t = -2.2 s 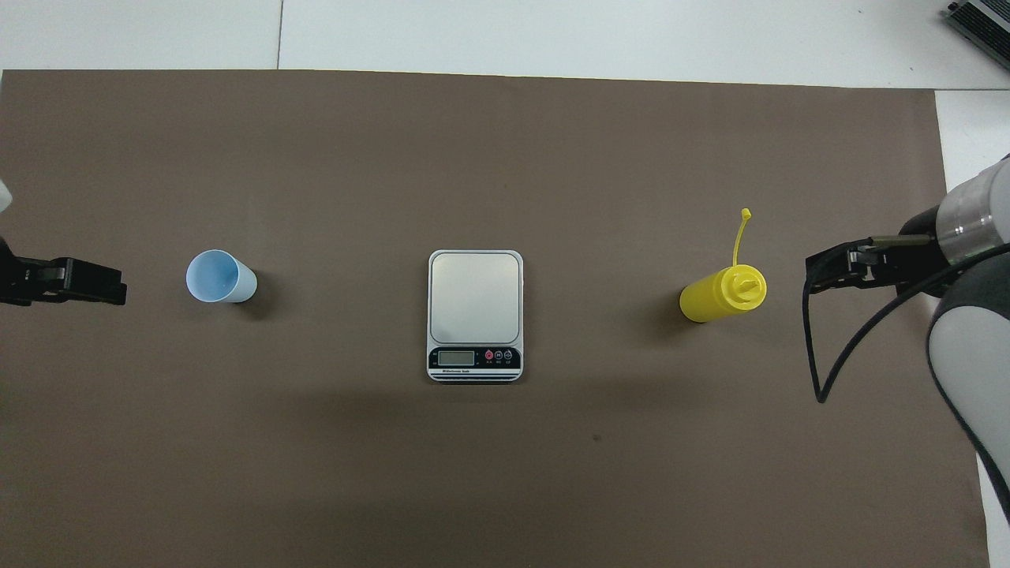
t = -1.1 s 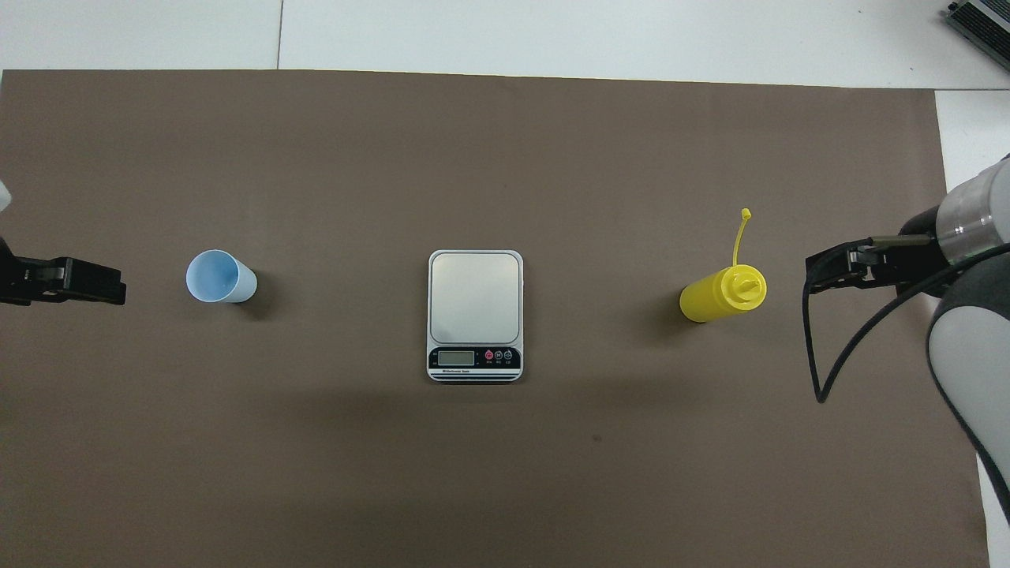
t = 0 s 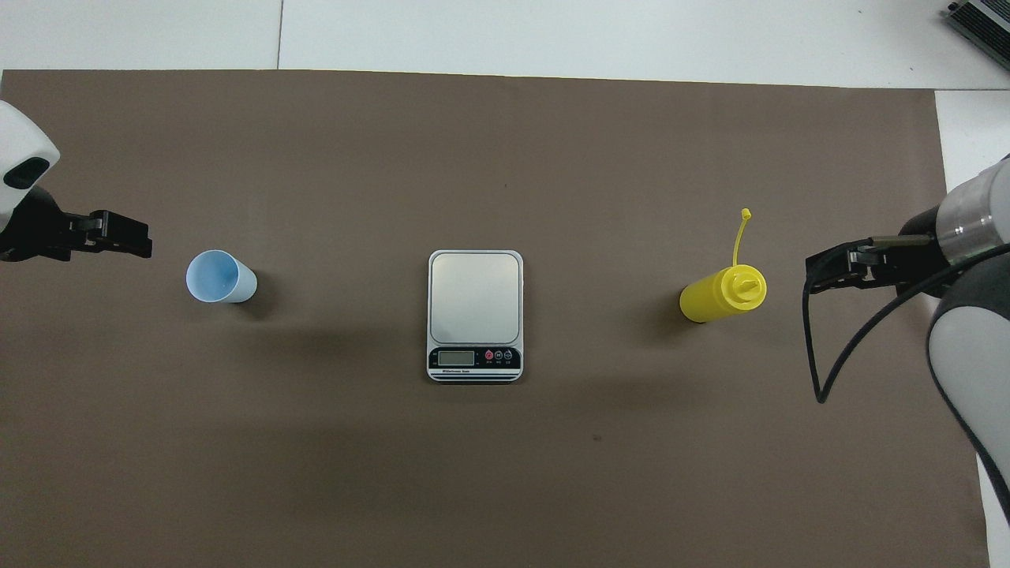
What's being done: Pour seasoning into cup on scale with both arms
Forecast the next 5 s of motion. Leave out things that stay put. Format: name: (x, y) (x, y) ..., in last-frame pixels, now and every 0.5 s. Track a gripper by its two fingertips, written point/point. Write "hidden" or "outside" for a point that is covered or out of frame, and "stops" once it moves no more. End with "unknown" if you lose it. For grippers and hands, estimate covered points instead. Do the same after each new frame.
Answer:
light blue cup: (221, 278) (221, 278) (221, 278) (221, 278) (220, 274) (202, 236) (300, 229) (402, 224) (462, 246) (479, 271) (480, 275)
robot's left gripper: (141, 246)/(63, 249) (174, 256)/(109, 264) (202, 270)/(142, 283) (217, 274)/(161, 287) (204, 280)/(194, 282) (181, 243)/(179, 244) (252, 213)/(249, 214) (381, 233)/(378, 233) (442, 254)/(439, 255) (456, 278)/(454, 278) (459, 281)/(457, 281)

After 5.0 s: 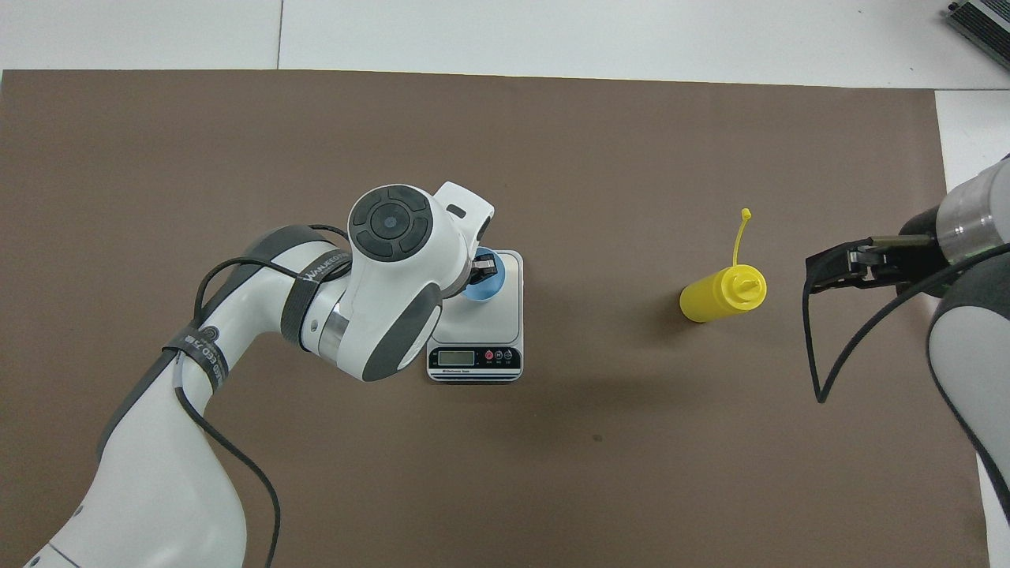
light blue cup: (480, 275) (480, 276) (458, 273) stops
robot's left gripper: (459, 281)/(457, 281) (459, 279)/(454, 280) (435, 233)/(384, 248) (316, 212)/(244, 225) (189, 230)/(108, 228) (141, 241)/(55, 236) (144, 243)/(60, 240) (130, 245)/(44, 244) stops
robot's right gripper: (898, 285)/(814, 283) (898, 285)/(814, 283) (898, 285)/(814, 283) (898, 285)/(814, 283) (898, 285)/(814, 283) (898, 285)/(814, 283) (898, 287)/(815, 284) (909, 288)/(825, 278) (889, 281)/(820, 245) (831, 280)/(789, 225) (796, 265)/(772, 207)

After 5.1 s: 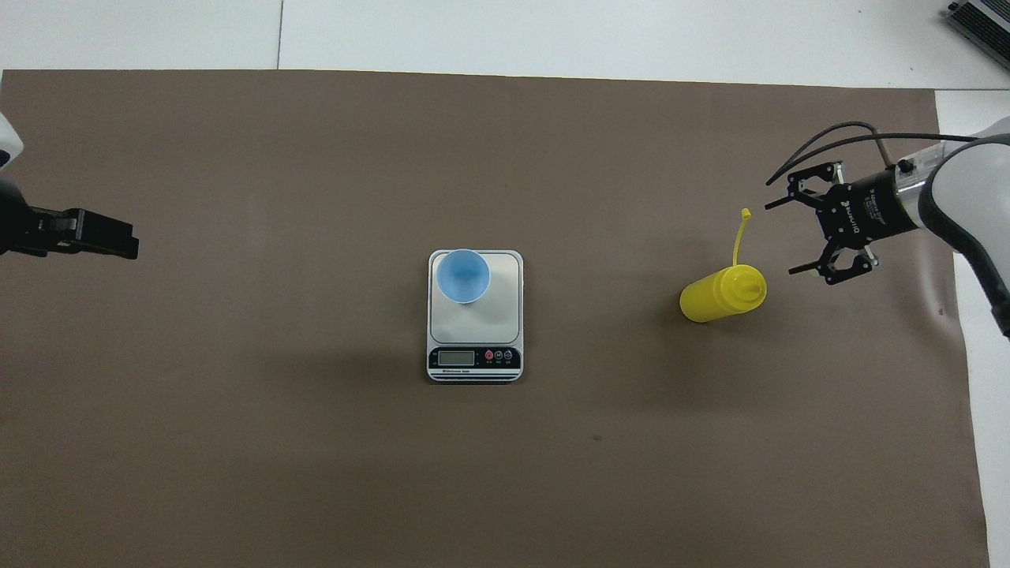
yellow squeeze bottle: (723, 293) (721, 293) (716, 295) (714, 300) (713, 305) (699, 294) (676, 253) (632, 212) (581, 210) (553, 216) (549, 209)
robot's right gripper: (791, 267)/(768, 209) (759, 289)/(742, 232) (737, 299)/(724, 240) (735, 316)/(721, 258) (725, 326)/(709, 269) (705, 316)/(695, 278) (672, 273)/(670, 232) (635, 227)/(641, 194) (581, 223)/(579, 189) (561, 231)/(548, 202) (556, 221)/(542, 194)

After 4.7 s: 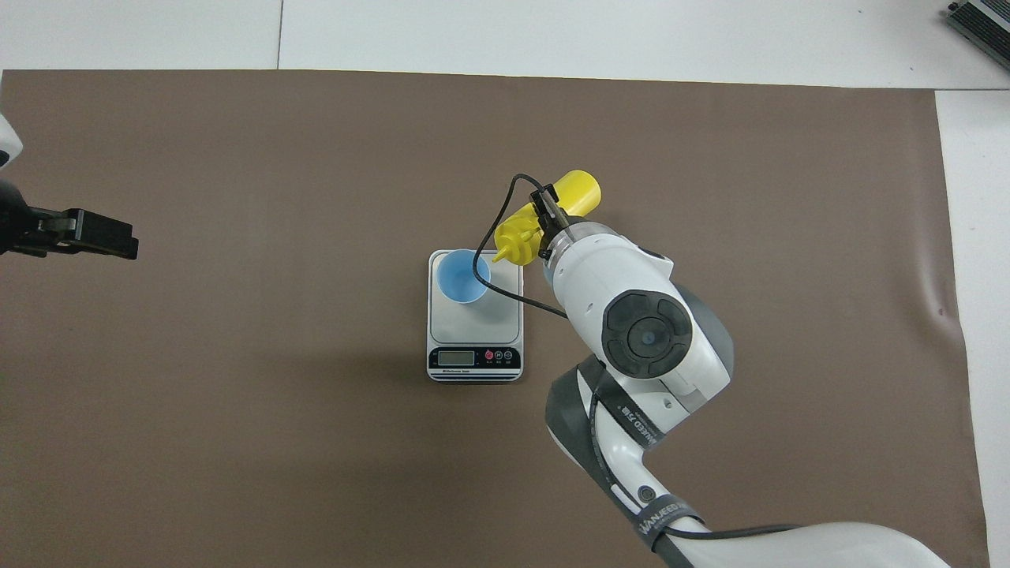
yellow squeeze bottle: (548, 216) (549, 205) (537, 190) (531, 189) (528, 188) (526, 186) (527, 185) (541, 173) (565, 169) (582, 168) (599, 175)
robot's right gripper: (554, 231)/(541, 203) (557, 220)/(542, 194) (544, 205)/(524, 181) (539, 207)/(517, 186) (536, 205)/(513, 185) (534, 203)/(510, 184) (532, 203)/(509, 182) (546, 187)/(527, 163) (570, 185)/(553, 157) (590, 184)/(572, 156) (608, 190)/(589, 162)

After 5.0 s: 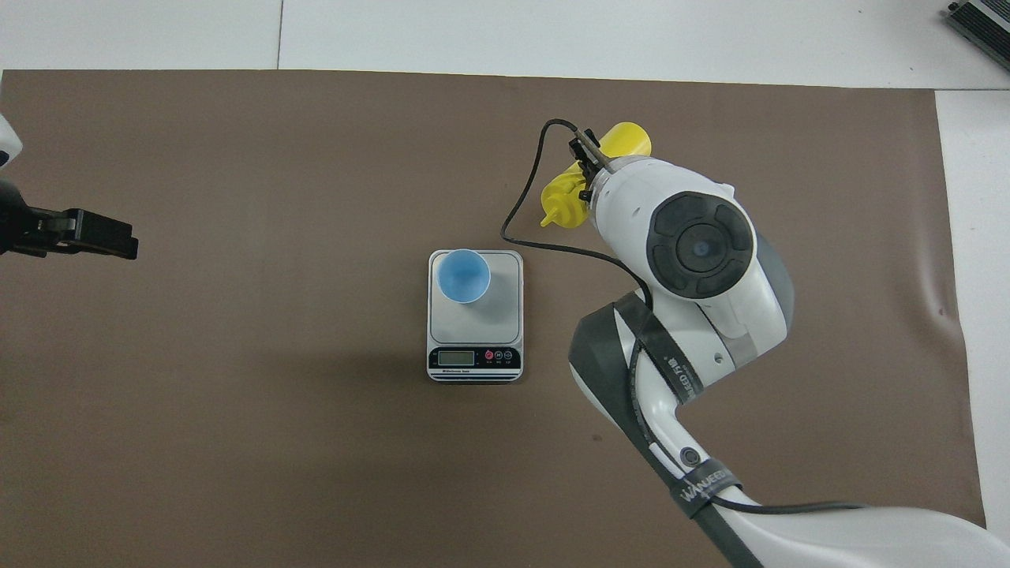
yellow squeeze bottle: (597, 174) (628, 198) (677, 227) (722, 239) (729, 251) (730, 263) stops
robot's right gripper: (606, 189)/(588, 161) (649, 205)/(628, 179) (687, 240)/(669, 212) (731, 257)/(726, 224) (735, 269)/(734, 239) (733, 285)/(735, 242) (765, 297)/(762, 237) (817, 300)/(788, 245) (855, 281)/(807, 245) (857, 266)/(795, 246) (849, 253)/(777, 243)

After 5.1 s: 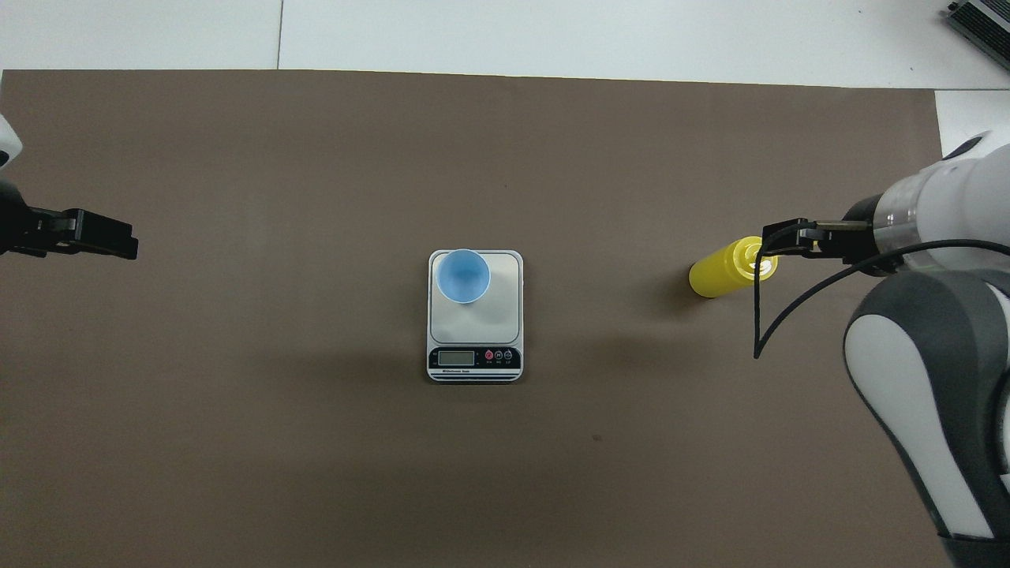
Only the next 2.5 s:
robot's right gripper: (843, 253)/(769, 247) (823, 261)/(745, 257) (847, 260)/(767, 254) (857, 263)/(778, 258) stops

